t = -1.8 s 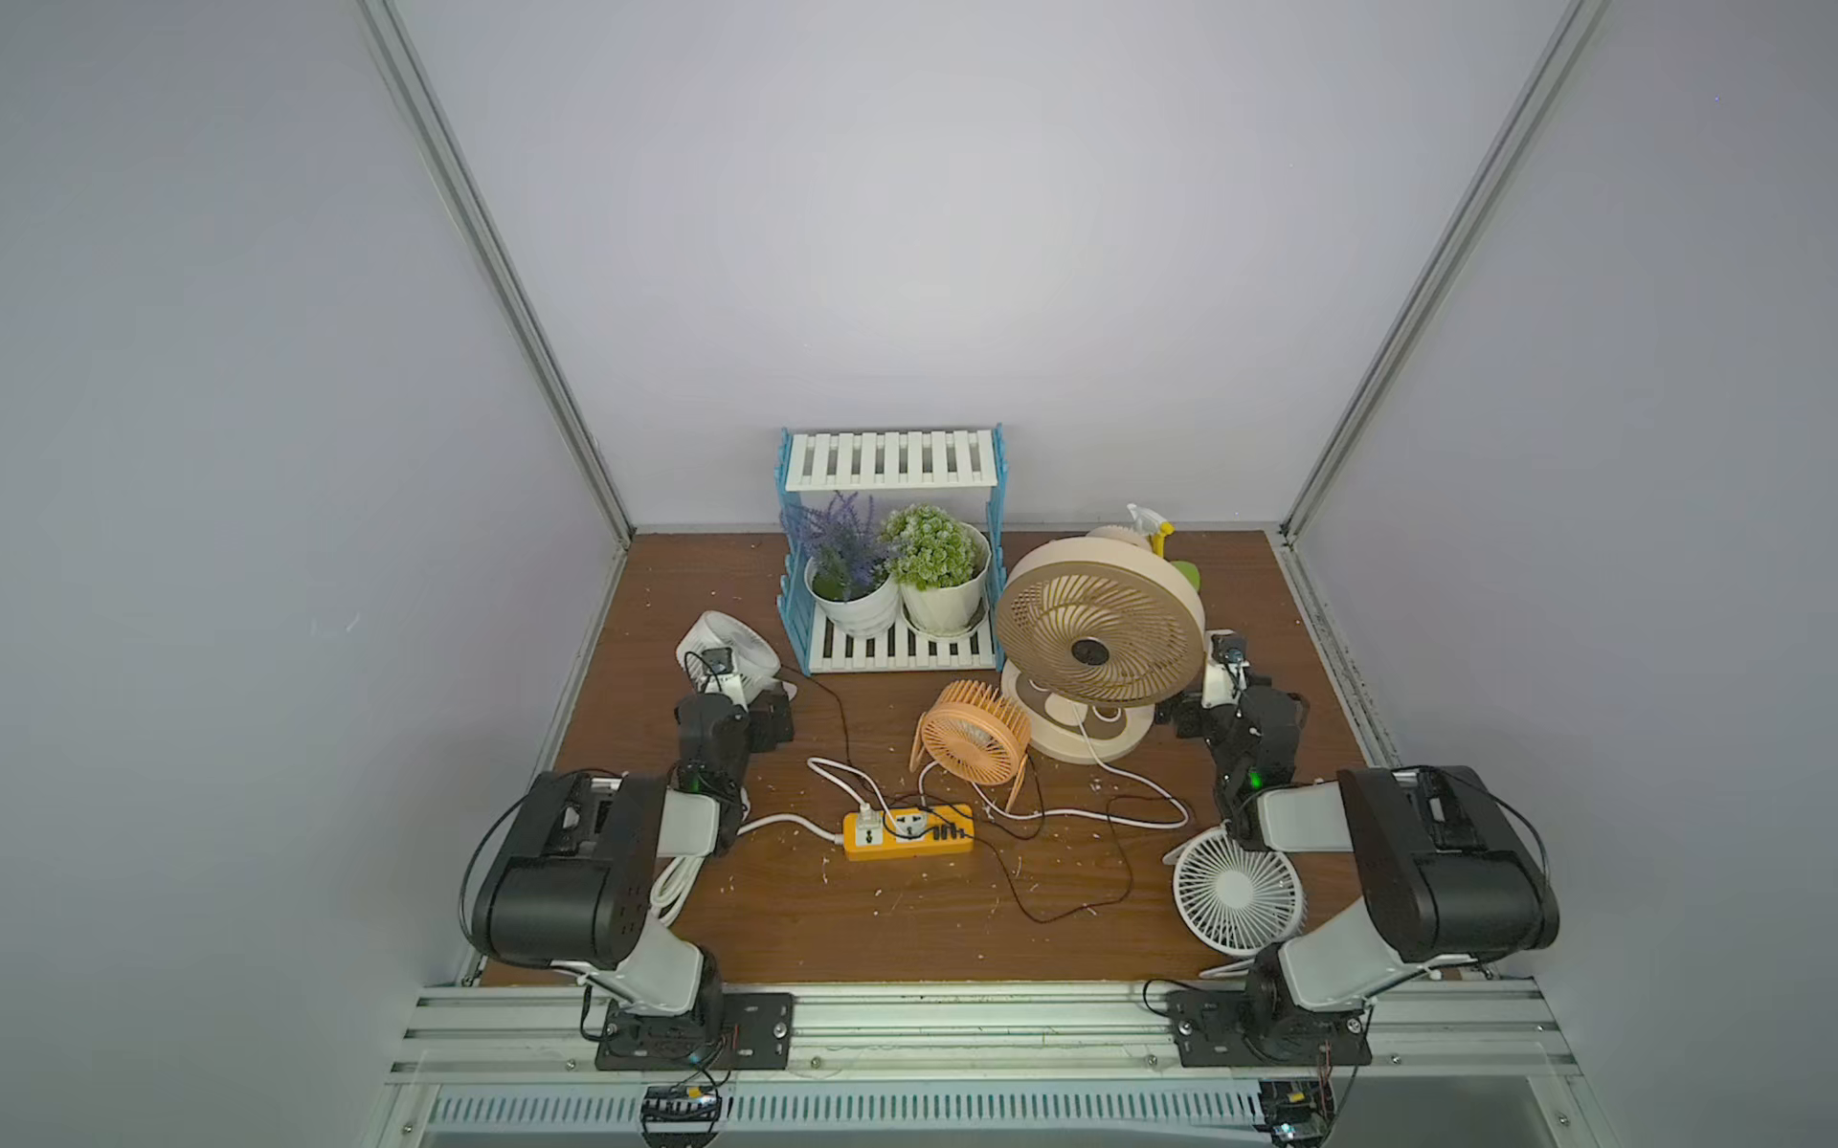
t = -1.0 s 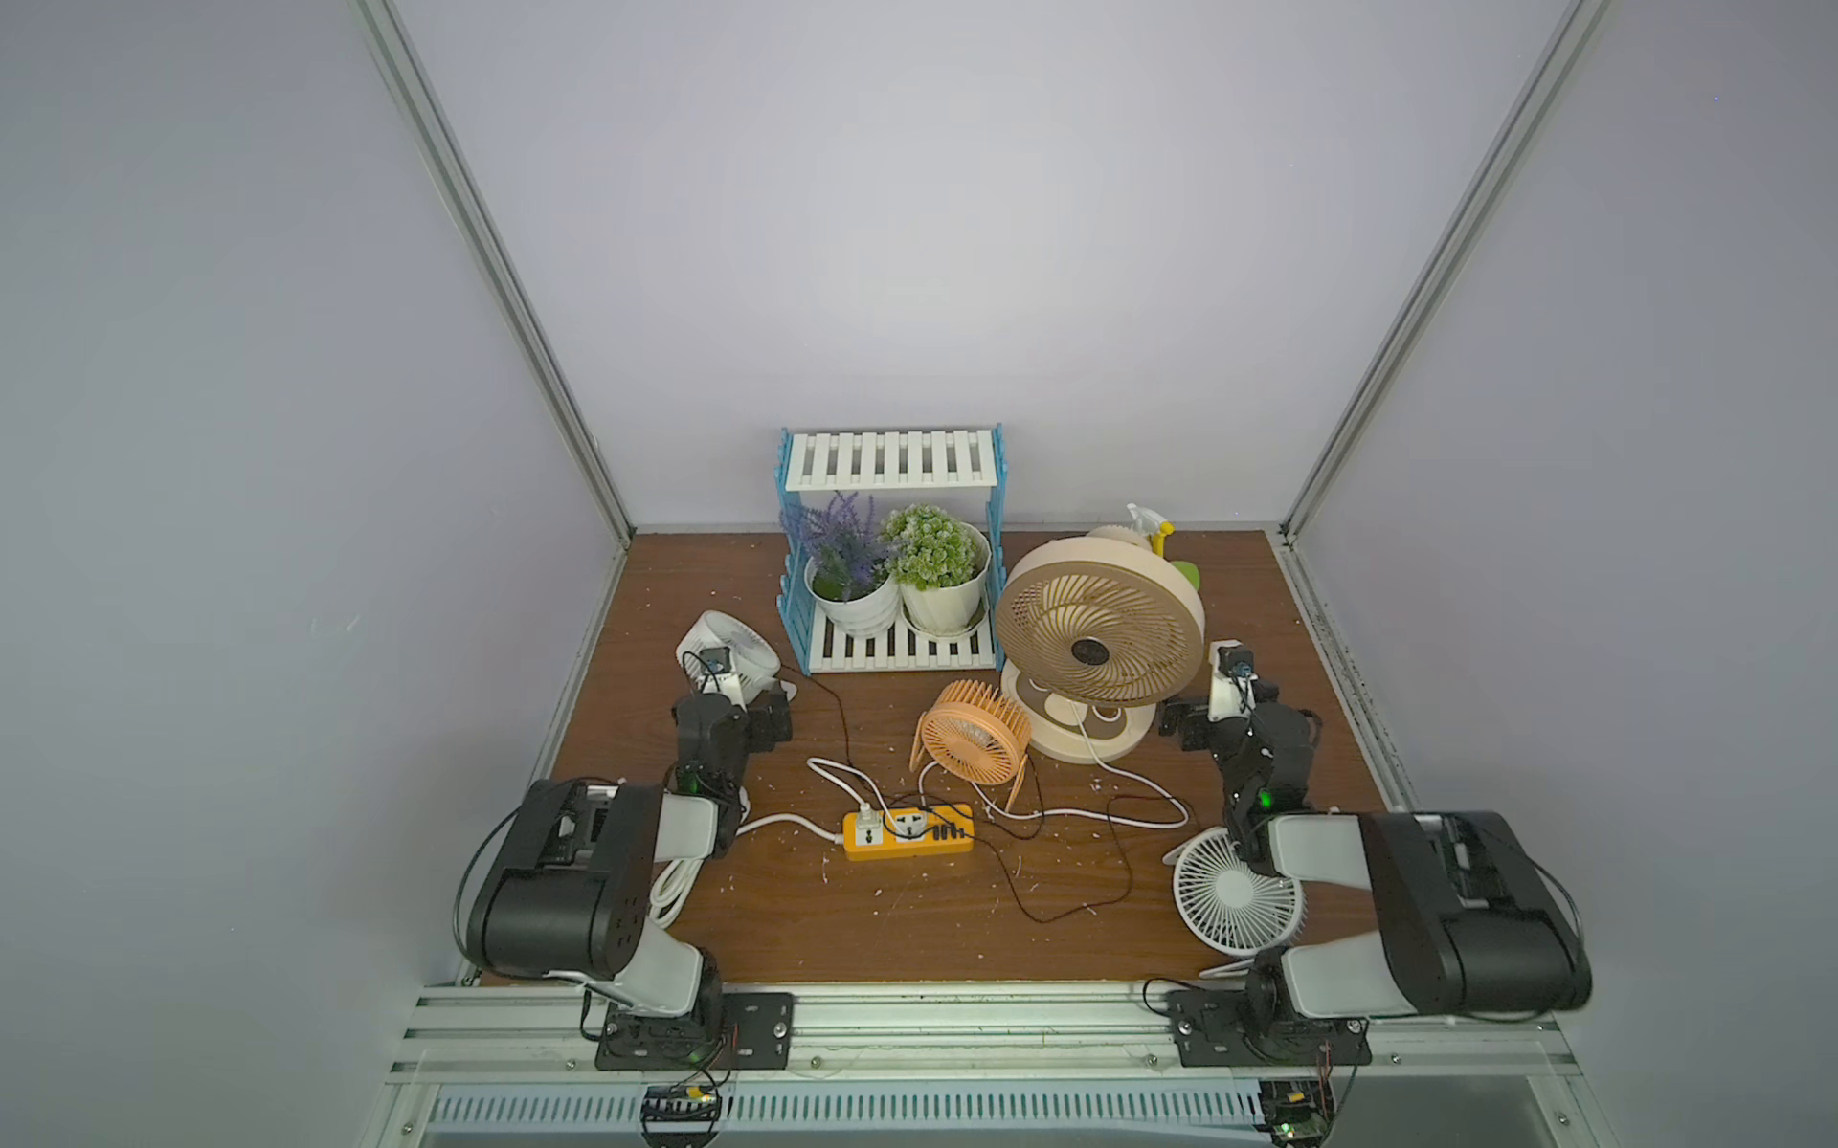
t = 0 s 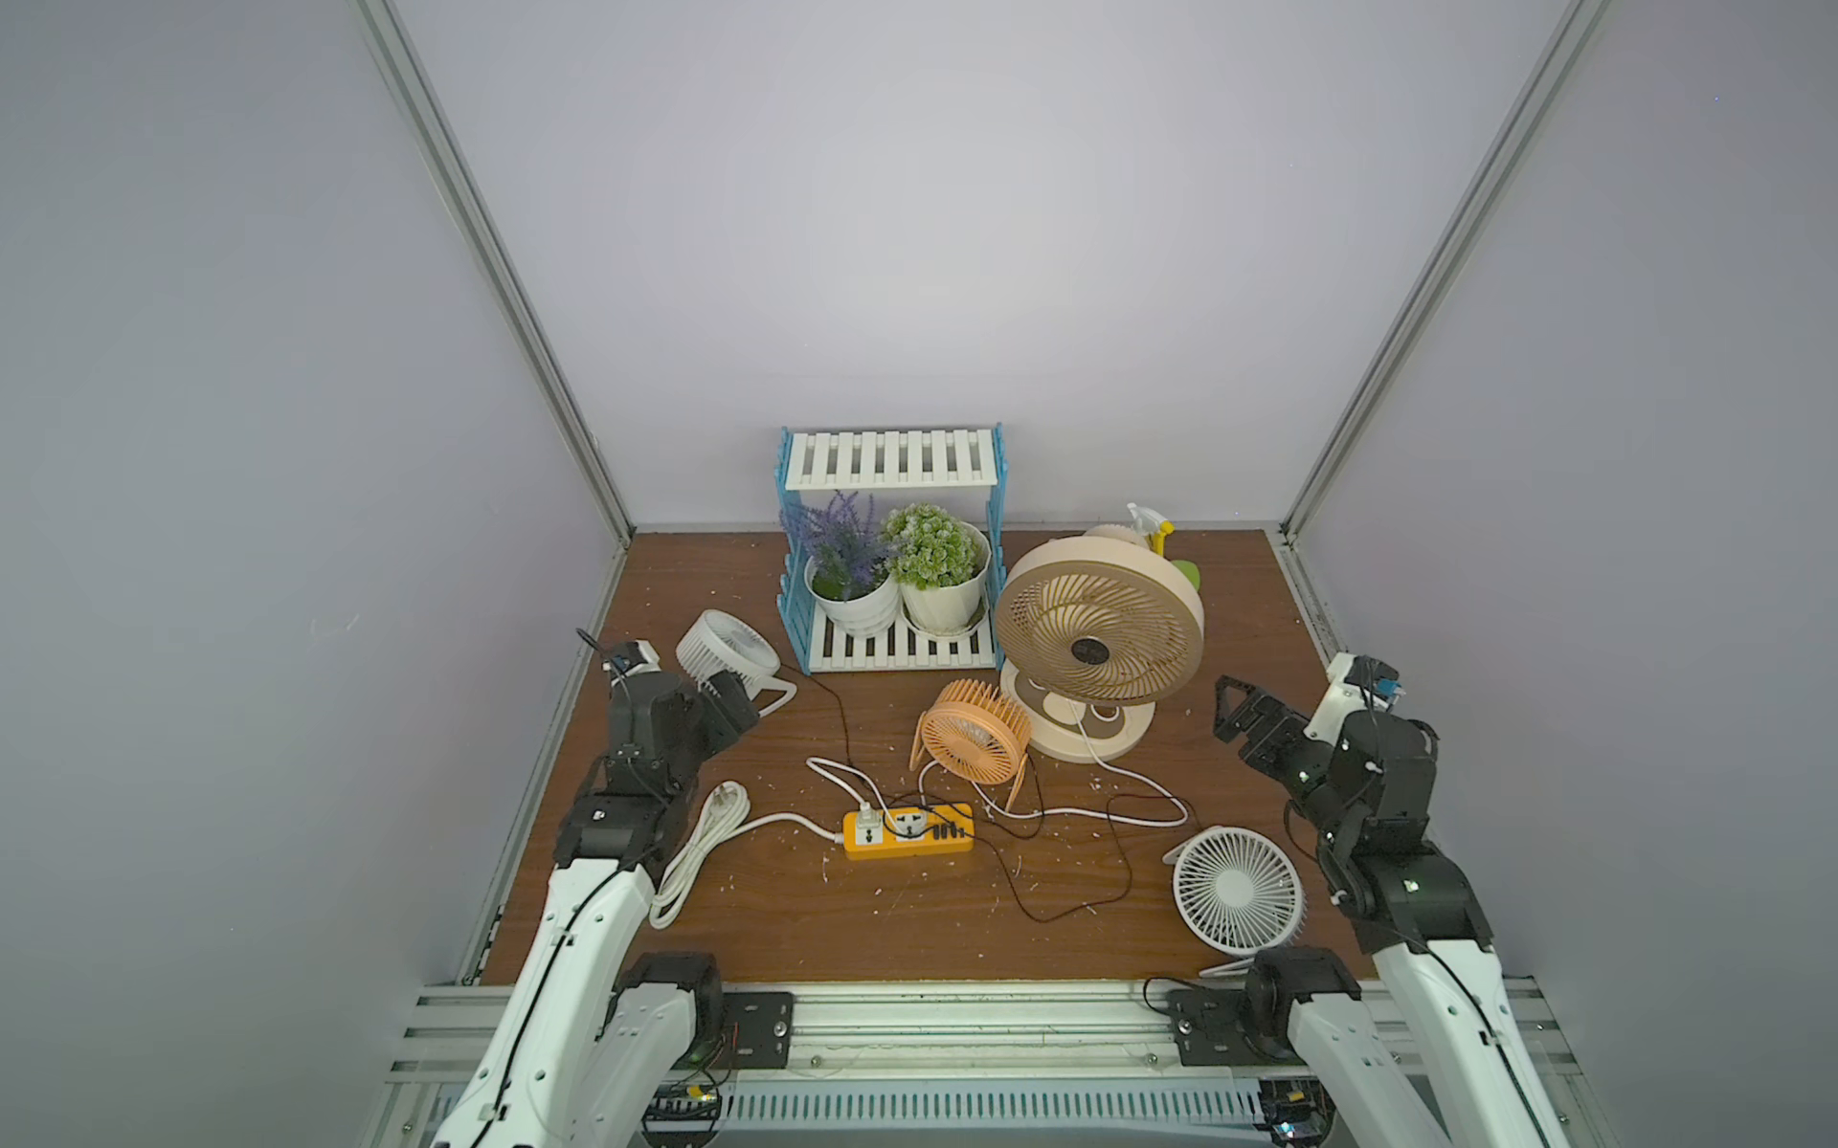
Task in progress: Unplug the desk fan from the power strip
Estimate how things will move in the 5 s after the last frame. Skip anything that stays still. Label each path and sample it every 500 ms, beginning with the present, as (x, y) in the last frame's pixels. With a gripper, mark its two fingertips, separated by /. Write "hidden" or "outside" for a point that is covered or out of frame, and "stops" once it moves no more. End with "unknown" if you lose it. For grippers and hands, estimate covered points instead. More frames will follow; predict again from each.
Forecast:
robot's left gripper: (668, 718)/(734, 680) (729, 709)/(800, 702) (757, 725)/(824, 765) (763, 734)/(825, 761) (764, 787)/(814, 769) (738, 851)/(793, 796) (768, 875)/(811, 813) (797, 867)/(820, 812) (816, 863)/(831, 816) (828, 851)/(839, 813) (834, 859)/(845, 825)
robot's right gripper: (1224, 681)/(1281, 716) (1197, 680)/(1254, 710) (1169, 625)/(1238, 626) (1041, 749)/(1106, 716) (977, 775)/(1039, 733) (883, 791)/(937, 745) (828, 783)/(882, 742) (818, 809)/(854, 774) (832, 803)/(857, 777) (840, 803)/(855, 788) (846, 797)/(850, 793)

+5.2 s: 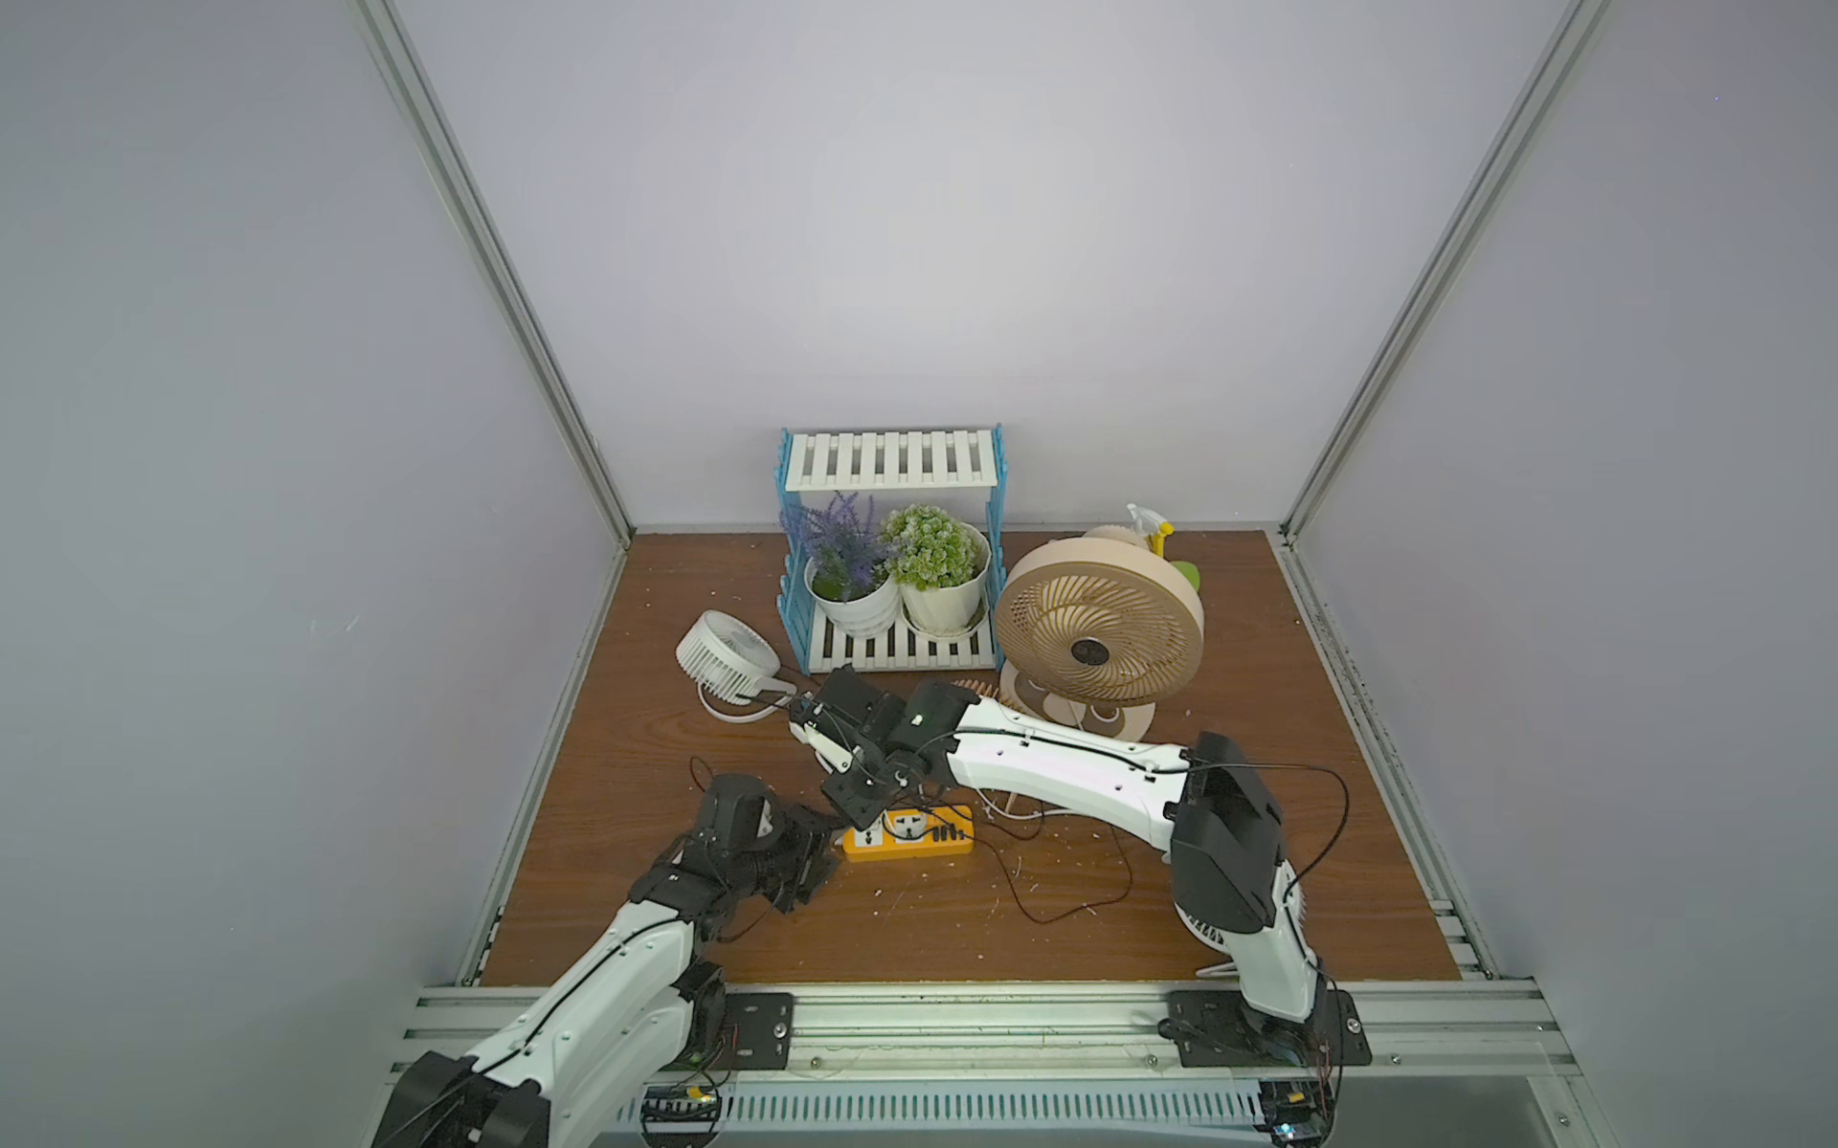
white corded fan plug: (870, 821) (873, 821) (878, 820) (883, 818) (890, 811) (887, 802) (886, 797) (880, 850) (870, 867) stops
robot's left gripper: (839, 859)/(850, 826) (846, 848)/(853, 828) (847, 843)/(854, 829) (857, 837)/(864, 825) (863, 835)/(872, 822) (856, 837)/(868, 820) (814, 825)/(834, 798) (809, 810)/(836, 779) (811, 759)/(851, 735) (866, 761)/(911, 770) (874, 770)/(924, 788)
robot's right gripper: (848, 796)/(849, 795) (850, 793)/(850, 792) (851, 793)/(851, 792) (857, 791)/(857, 791) (858, 770)/(858, 769) (859, 760)/(859, 760) (883, 774)/(883, 773) (887, 827)/(902, 808) (969, 700)/(1016, 677) (1054, 754)/(1109, 747) (1107, 762)/(1163, 765)

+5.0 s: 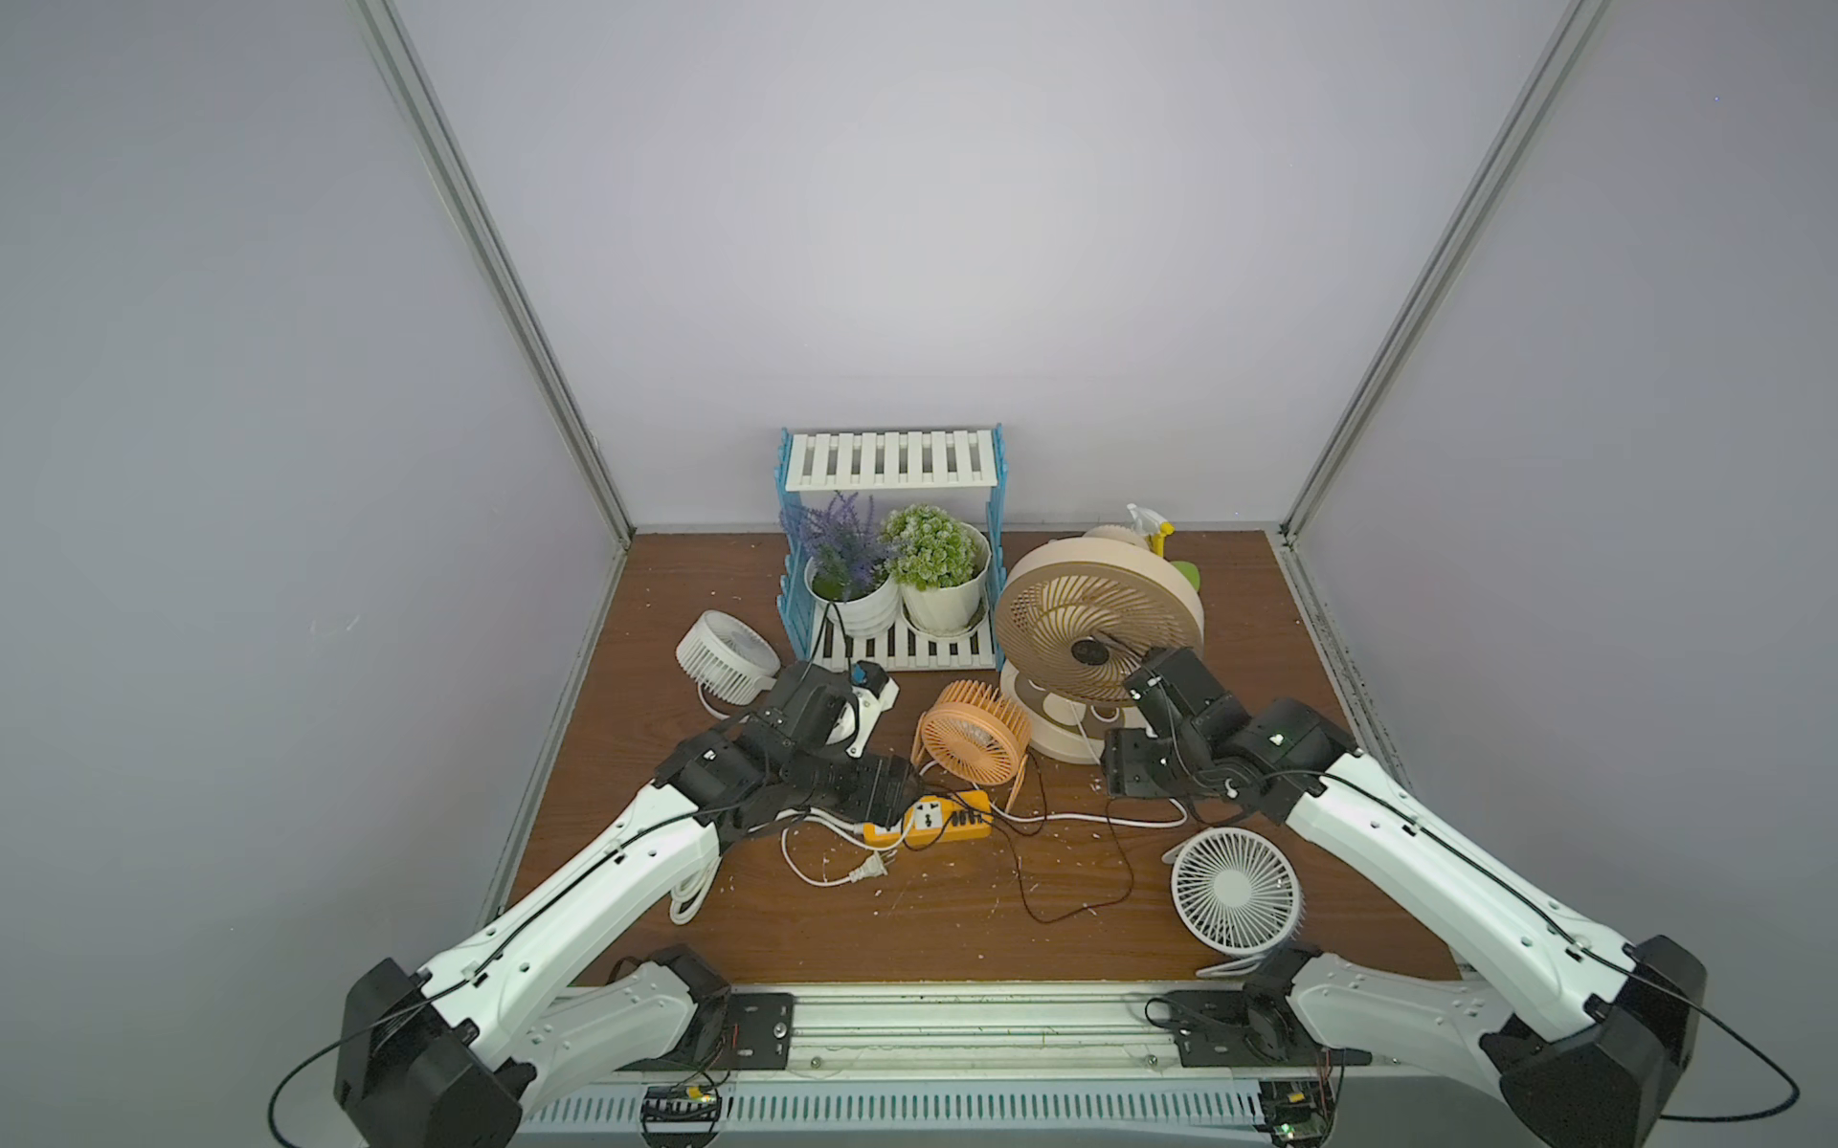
yellow power strip: (928, 821) (928, 821) (928, 821) (928, 821) (928, 821) (928, 821) (928, 821) (928, 821) (905, 824) (887, 827) (885, 827)
robot's left gripper: (874, 770)/(924, 788) (840, 742)/(893, 729) (903, 641)/(958, 648) (875, 626)/(930, 613) (833, 712)/(886, 696) (752, 864)/(793, 817) (738, 853)/(769, 796) (747, 850)/(776, 784) (733, 841)/(748, 792) (718, 835)/(729, 806) (719, 836)/(735, 805)
robot's right gripper: (1107, 762)/(1163, 765) (1124, 767)/(1175, 784) (1131, 704)/(1208, 711) (1160, 732)/(1227, 747) (1049, 805)/(1098, 809) (1017, 782)/(1064, 778) (996, 775)/(1042, 767) (950, 806)/(996, 787) (947, 799)/(994, 779) (957, 786)/(1002, 769) (906, 805)/(942, 781)

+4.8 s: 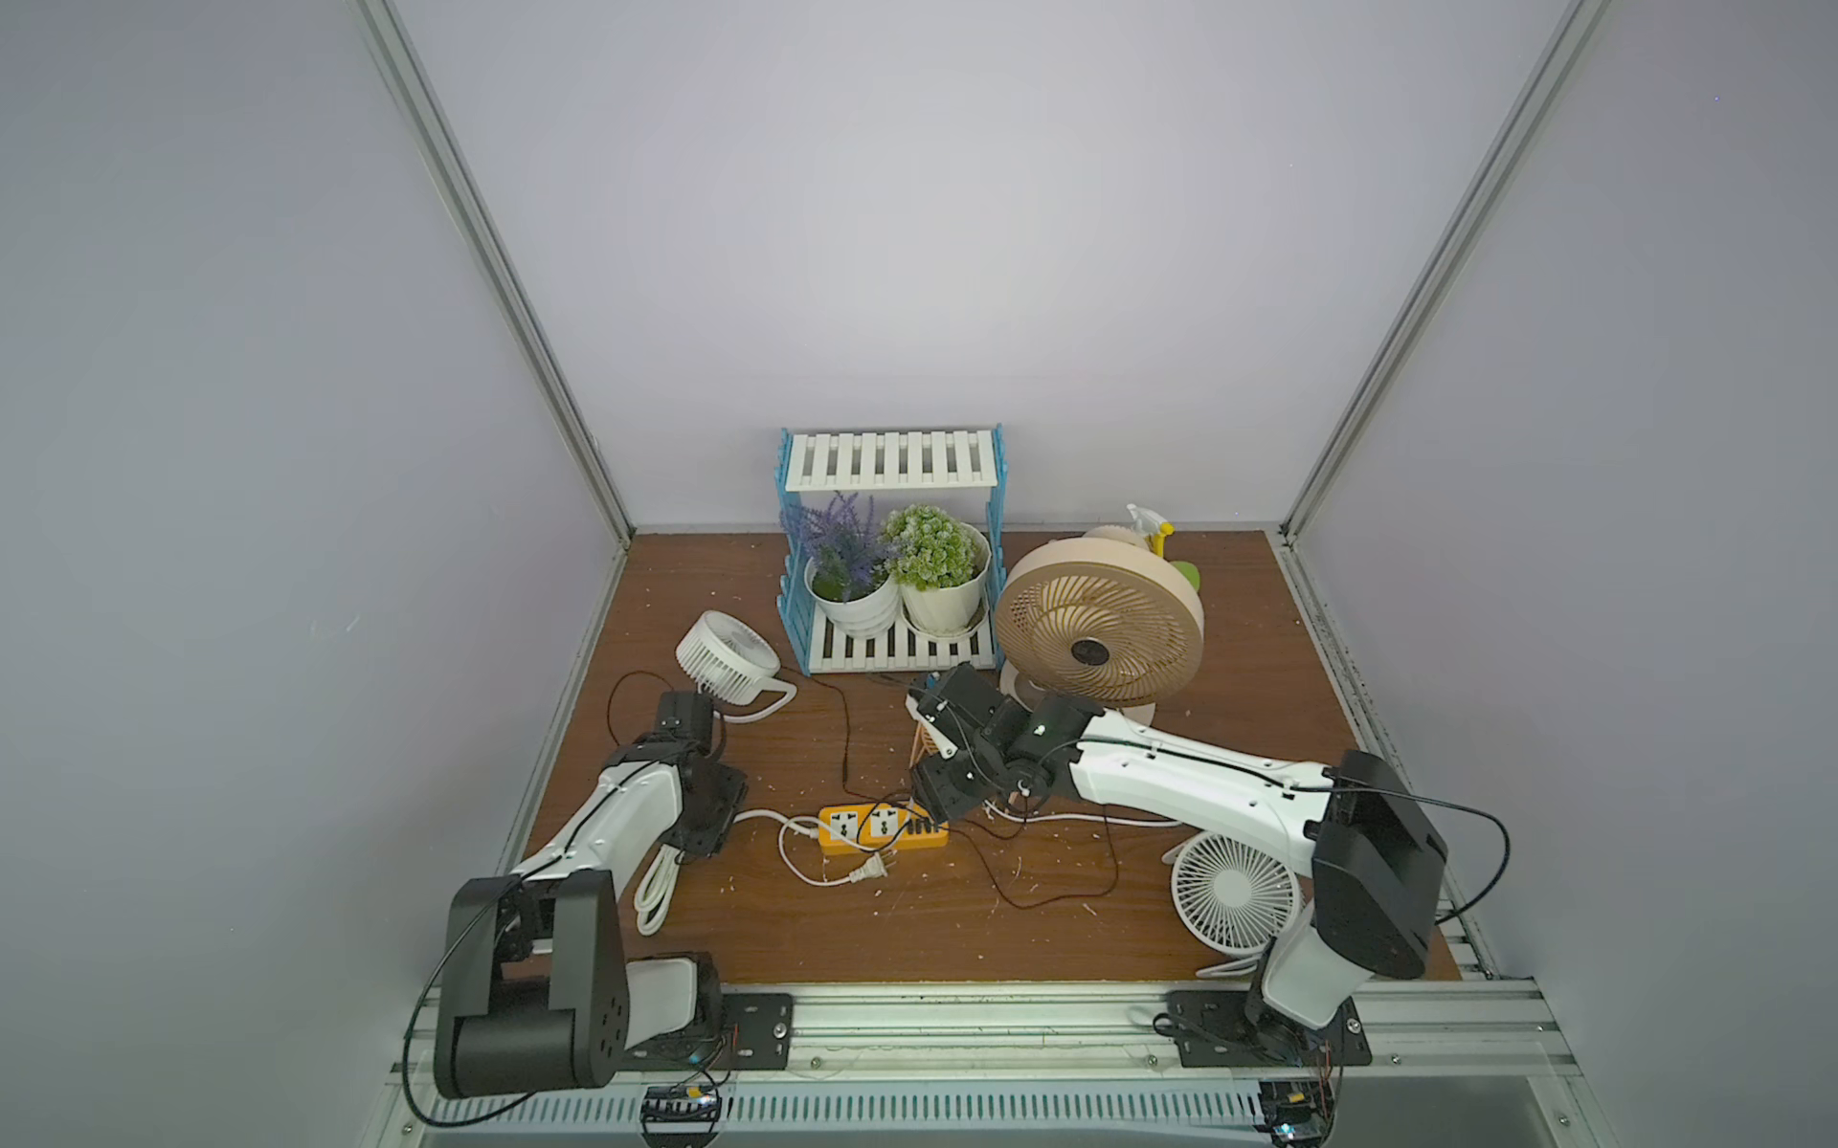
robot's left gripper: (719, 836)/(732, 808) (721, 806)/(753, 759) (794, 695)/(844, 675) (842, 684)/(885, 672) (832, 692)/(878, 681) (833, 695)/(879, 684) (833, 696)/(879, 683) (835, 690)/(880, 677) (874, 695)/(920, 698) (967, 712)/(1002, 750) (1048, 755)/(1065, 791)
robot's right gripper: (917, 793)/(956, 773) (906, 796)/(944, 770) (1035, 770)/(1081, 760) (1081, 796)/(1131, 817) (1067, 790)/(1096, 831) (1072, 795)/(1093, 833) (1076, 800)/(1086, 819) (1092, 795)/(1092, 796) (1120, 770)/(1120, 770) (1115, 739)/(1115, 739) (1120, 742)/(1120, 742)

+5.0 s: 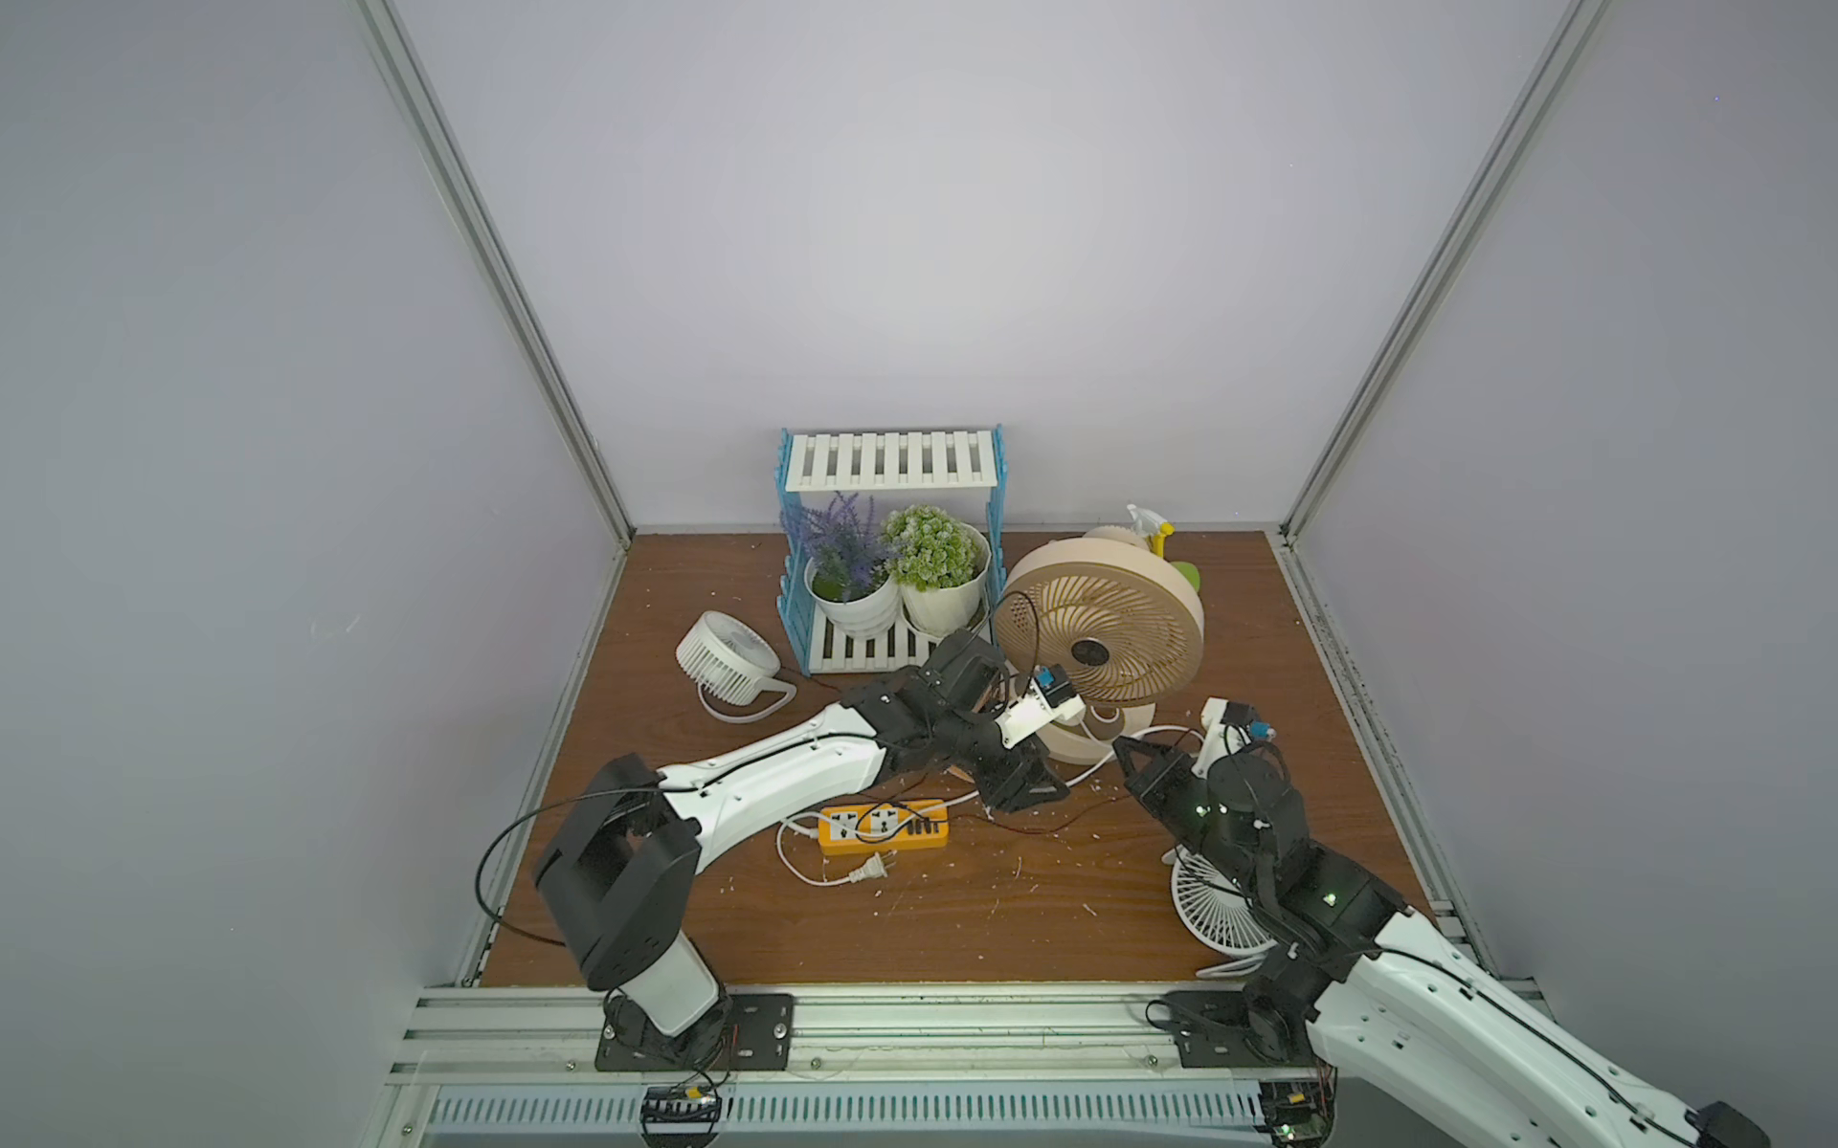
robot's left gripper: (1048, 755)/(1065, 791) (1069, 770)/(1076, 794) (1068, 790)/(1070, 798) (1084, 773)/(1084, 773) (1101, 728)/(1101, 728) (1089, 686)/(1089, 686) (1090, 691)/(1090, 691) (1090, 690)/(1090, 690) (1066, 671)/(1091, 702) (1006, 706)/(1028, 746) (1005, 754)/(1020, 793)
robot's right gripper: (1120, 742)/(1120, 742) (1120, 743)/(1120, 744) (1123, 745)/(1123, 745) (1105, 721)/(1134, 745) (1104, 693)/(1157, 688) (1041, 768)/(1073, 752) (1030, 736)/(1060, 727) (1040, 722)/(1050, 719) (1062, 713)/(1063, 713) (1126, 691)/(1126, 691) (1138, 671)/(1139, 671)

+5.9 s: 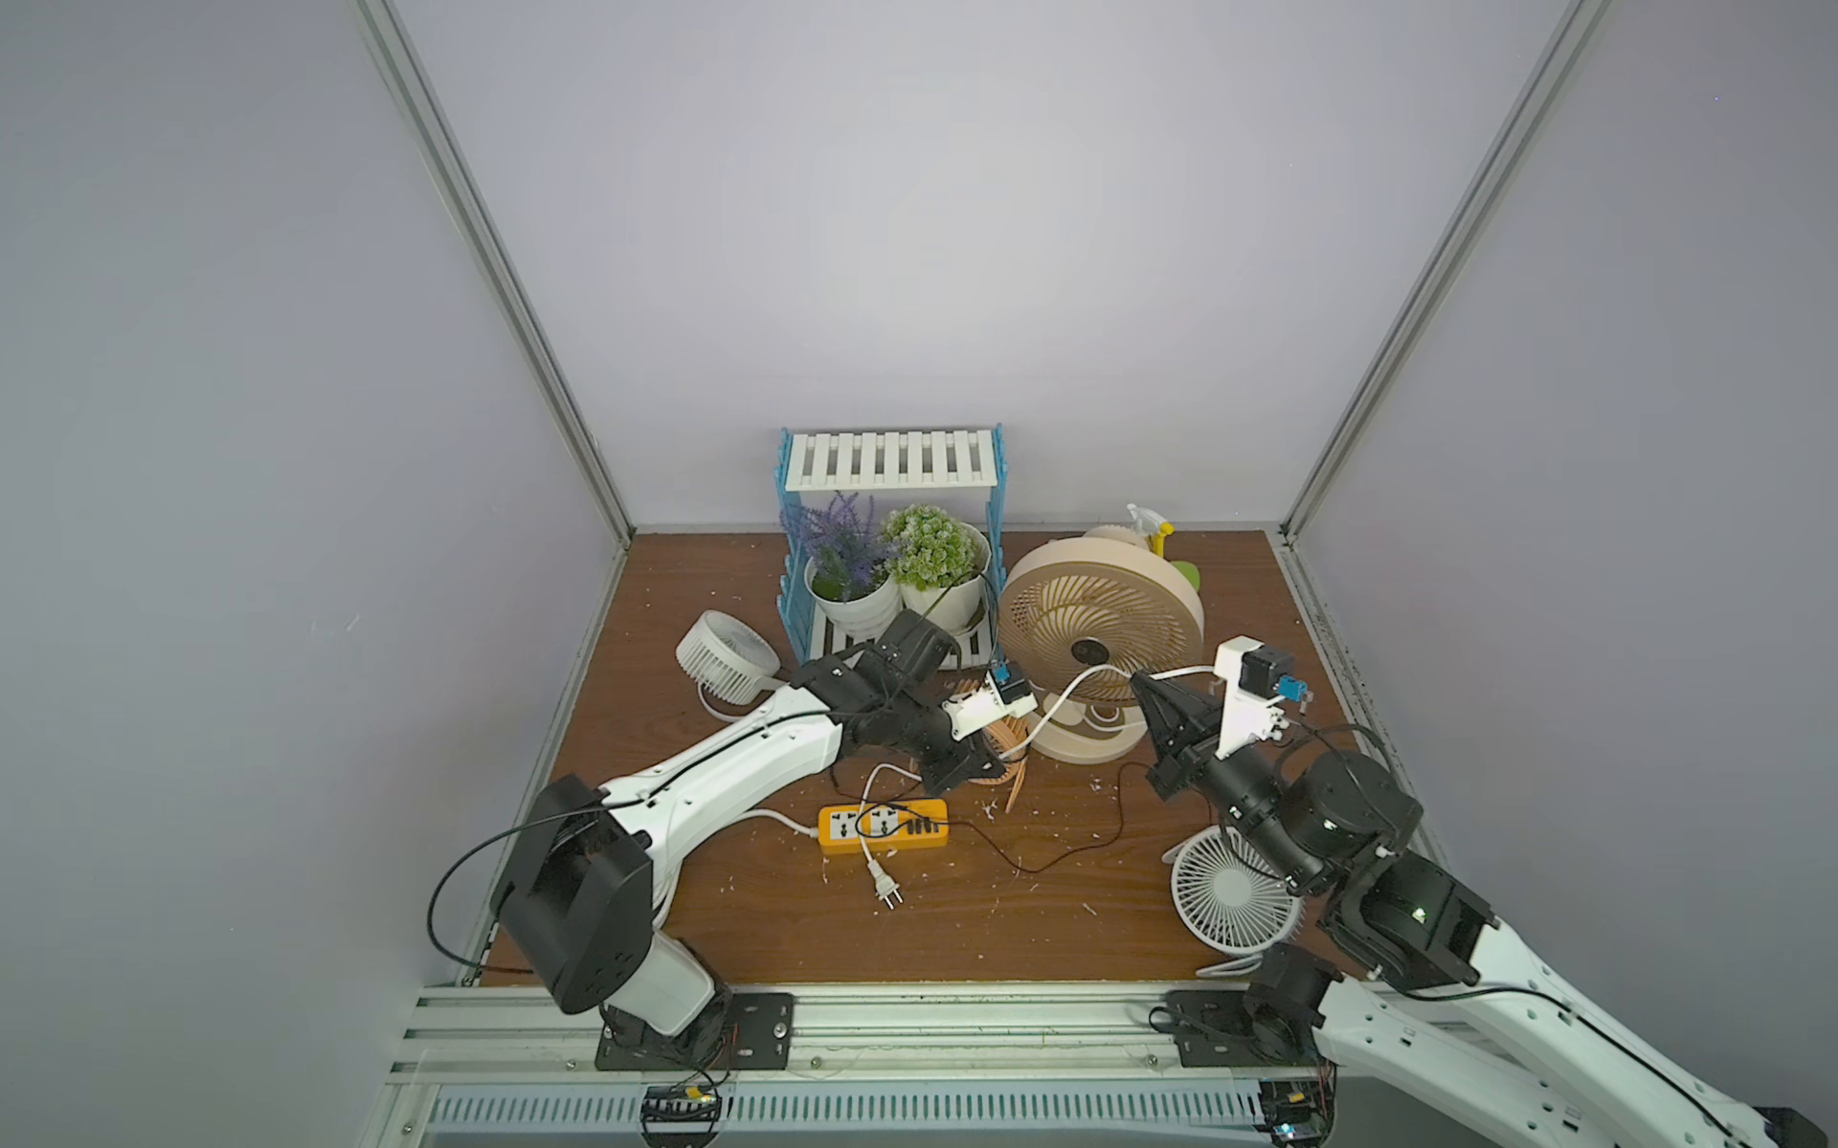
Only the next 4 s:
white corded fan plug: (885, 890) (895, 841) (902, 806) (918, 789) (922, 781) (1006, 750) (1136, 819) (1161, 800) (1188, 688)
robot's left gripper: (1002, 769)/(1002, 769) (1015, 688)/(1016, 688) (1030, 639)/(1030, 640) (1033, 637)/(1033, 637) (1016, 596)/(1038, 650) (962, 574)/(1014, 659) (870, 611)/(944, 642) (894, 627)/(966, 646) (845, 654)/(920, 669)
robot's right gripper: (1132, 678)/(1132, 678) (1079, 709)/(1132, 684) (983, 719)/(1026, 688) (946, 687)/(971, 663) (967, 661)/(967, 661) (1040, 625)/(1040, 625) (1181, 653)/(1181, 653) (1219, 688)/(1219, 688) (1275, 525)/(1275, 525)

